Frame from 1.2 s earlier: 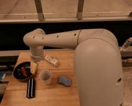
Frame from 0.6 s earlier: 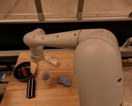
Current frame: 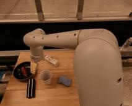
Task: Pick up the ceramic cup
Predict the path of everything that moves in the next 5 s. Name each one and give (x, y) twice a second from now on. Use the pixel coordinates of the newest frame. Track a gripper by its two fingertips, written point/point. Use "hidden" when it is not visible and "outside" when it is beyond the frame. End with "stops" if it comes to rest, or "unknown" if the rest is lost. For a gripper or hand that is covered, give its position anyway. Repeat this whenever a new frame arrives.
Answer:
translucent white cup: (46, 77) (46, 77) (46, 77) (46, 77) (46, 77) (46, 77) (46, 77) (46, 77) (47, 77) (48, 73) (49, 70)
robot's right gripper: (34, 74)/(42, 61) (34, 74)/(42, 61) (34, 74)/(42, 61) (37, 71)/(45, 59) (46, 70)/(52, 59) (45, 70)/(52, 60) (47, 75)/(55, 65) (48, 76)/(53, 70) (49, 75)/(50, 74) (50, 72)/(51, 71) (51, 68)/(52, 67)

